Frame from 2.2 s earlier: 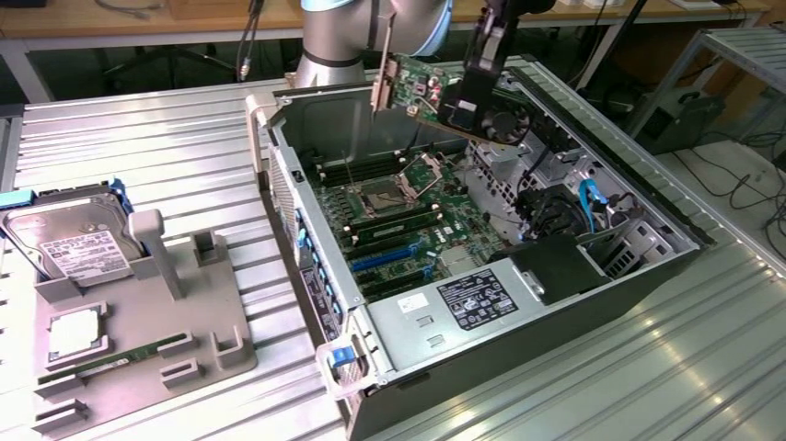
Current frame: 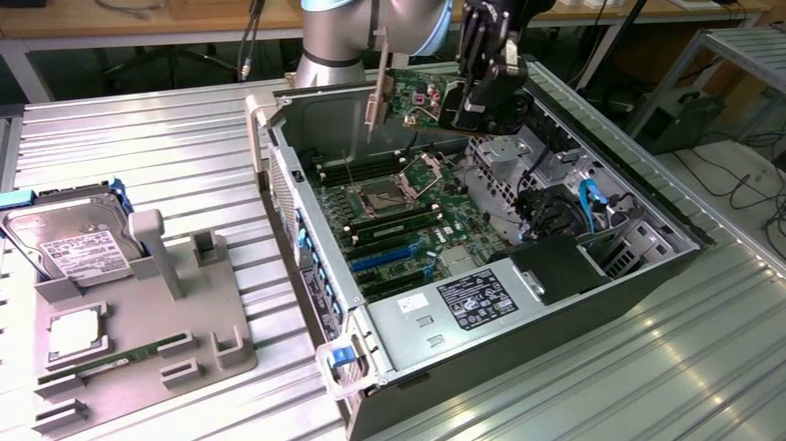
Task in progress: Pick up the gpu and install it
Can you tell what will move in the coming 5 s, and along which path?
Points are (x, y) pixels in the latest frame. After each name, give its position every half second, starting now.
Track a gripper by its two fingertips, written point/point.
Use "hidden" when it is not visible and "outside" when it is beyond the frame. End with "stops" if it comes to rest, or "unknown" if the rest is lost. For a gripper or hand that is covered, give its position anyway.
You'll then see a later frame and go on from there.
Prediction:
green graphics card with fan: (447, 103) (447, 104) (447, 105) (447, 106) (447, 107) (447, 108) (447, 110) (447, 112) (447, 115) (446, 118) (442, 130)

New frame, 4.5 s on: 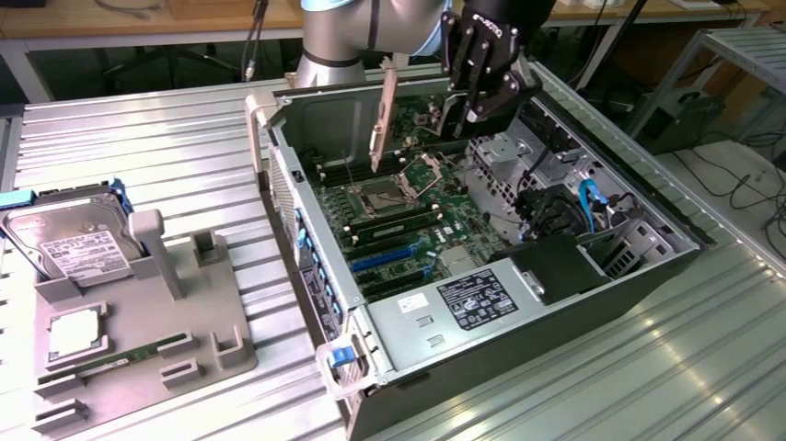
green graphics card with fan: (446, 118) (442, 130) (437, 141) (433, 153) (429, 165) (422, 174) (416, 183) (410, 192) (405, 199) (402, 203) (399, 207)
gripper: (454, 123)/(462, 134) (453, 126)/(461, 137) (449, 136)/(457, 147) (445, 148)/(454, 158) (438, 167)/(447, 177) (419, 189)/(426, 199) (416, 191)/(423, 201) (413, 196)/(420, 206) (413, 199)/(419, 209) (407, 203)/(413, 214) (406, 206)/(413, 217)

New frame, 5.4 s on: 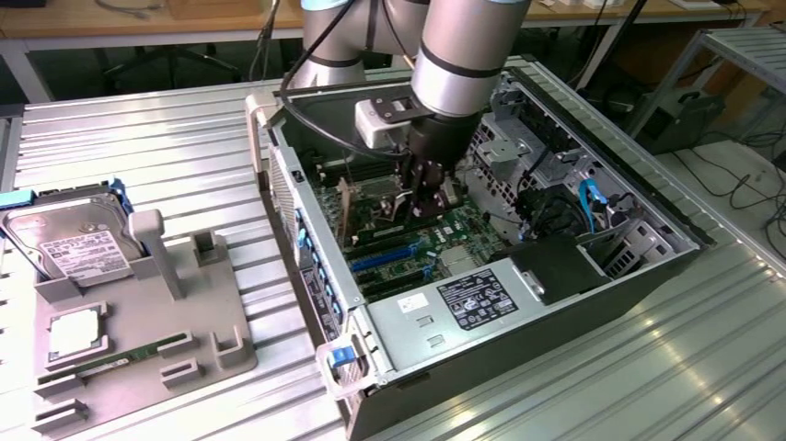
green graphics card with fan: (397, 211) (394, 215) (392, 219) (390, 224) (388, 228) (386, 233) (383, 235) (382, 236) (381, 237) stops
gripper: (407, 208)/(413, 219) (403, 213)/(409, 223) (404, 218)/(410, 229) (400, 224)/(406, 235) (398, 229)/(403, 240) (395, 235)/(400, 246) (393, 238)/(399, 249) (391, 239)/(396, 250) (390, 241)/(395, 252) stops

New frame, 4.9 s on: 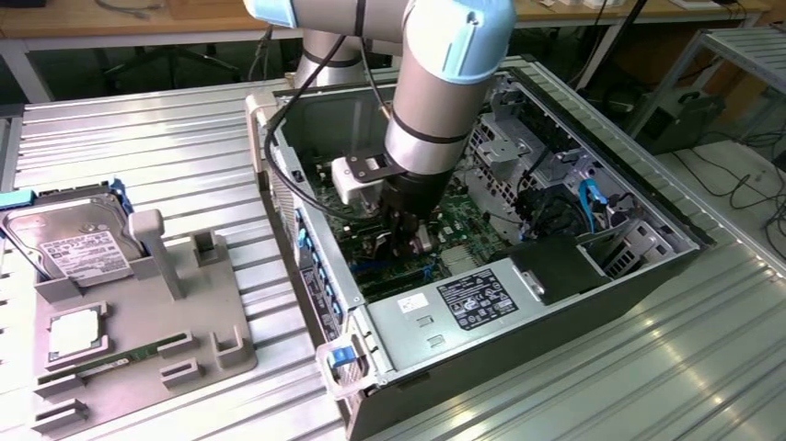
gripper: (388, 246)/(393, 257) (387, 246)/(393, 257) (387, 247)/(393, 258) (387, 250)/(392, 261) (386, 250)/(392, 261) (386, 250)/(392, 261) (385, 247)/(393, 262) (389, 234)/(397, 250) (391, 224)/(400, 240) (394, 216)/(403, 232) (394, 216)/(402, 231)

